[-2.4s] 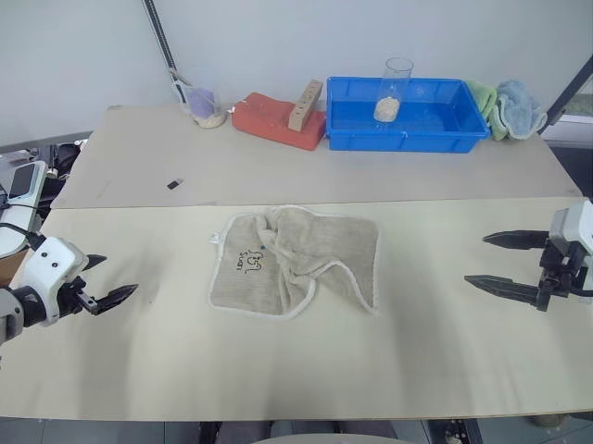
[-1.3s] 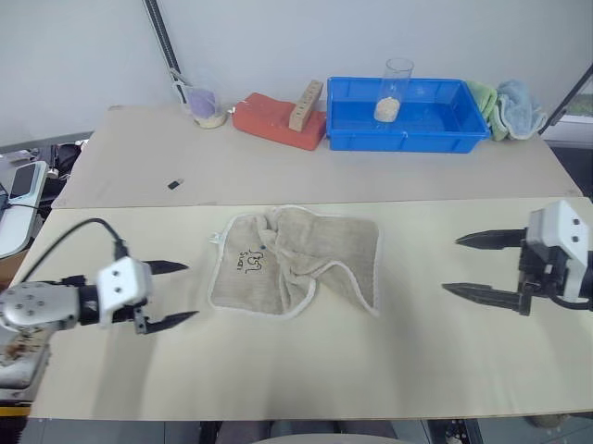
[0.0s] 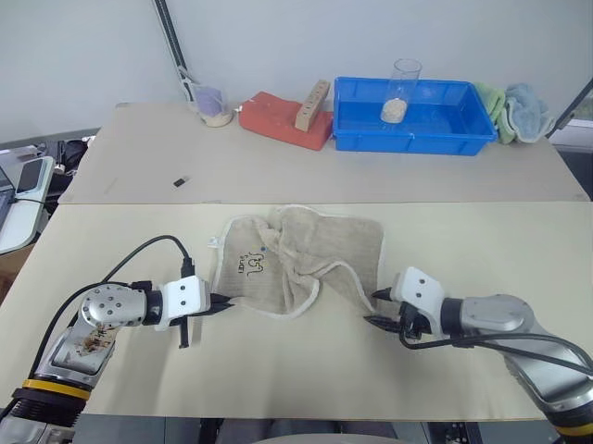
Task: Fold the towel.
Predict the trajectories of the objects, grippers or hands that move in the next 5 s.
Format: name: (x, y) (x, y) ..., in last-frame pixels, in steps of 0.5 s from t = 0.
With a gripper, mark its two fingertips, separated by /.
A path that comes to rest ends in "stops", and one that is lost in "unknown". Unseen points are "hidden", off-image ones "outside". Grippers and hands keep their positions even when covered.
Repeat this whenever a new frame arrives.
beige towel: (296, 260) (307, 258) (347, 170) (331, 242) (322, 261) (320, 256) (313, 251) (313, 251) (313, 251) (313, 251) (284, 248)
left gripper: (232, 299)/(235, 304) (214, 265)/(215, 269) (206, 154)/(206, 156) (194, 270)/(197, 275) (198, 270)/(201, 273) (208, 232)/(210, 235) (199, 225)/(216, 240) (221, 227)/(231, 260) (272, 230)/(273, 281) (275, 235)/(273, 289) (246, 231)/(251, 281)
right gripper: (371, 295)/(363, 317) (419, 274)/(417, 279) (495, 162)/(495, 165) (481, 259)/(480, 264) (462, 266)/(461, 270) (449, 244)/(448, 247) (461, 222)/(441, 237) (475, 231)/(440, 245) (452, 257)/(423, 260) (433, 260)/(424, 258) (340, 244)/(336, 244)

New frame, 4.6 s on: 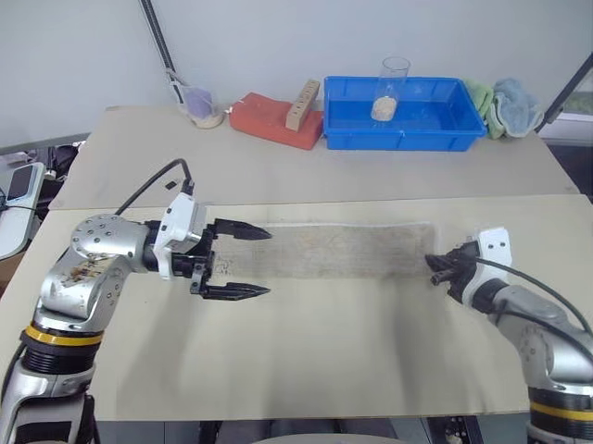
beige towel: (313, 251) (277, 248) (273, 248) (273, 248) (275, 248) (290, 246) (322, 243) (328, 245) (327, 247) (326, 247) (340, 240)
left gripper: (272, 236)/(271, 290) (240, 229)/(246, 278) (232, 229)/(244, 276) (171, 265)/(207, 267) (204, 267)/(223, 258) (231, 252)/(234, 250) (311, 230)/(314, 232) (338, 228)/(347, 246) (295, 217)/(304, 263) (259, 235)/(257, 288) (257, 228)/(259, 282)
right gripper: (430, 260)/(425, 256) (318, 241)/(313, 241) (304, 236)/(285, 251) (298, 216)/(280, 253) (298, 217)/(286, 259) (322, 222)/(315, 266) (387, 238)/(377, 281) (407, 235)/(389, 274) (394, 219)/(368, 245) (372, 229)/(350, 239) (382, 226)/(362, 232)

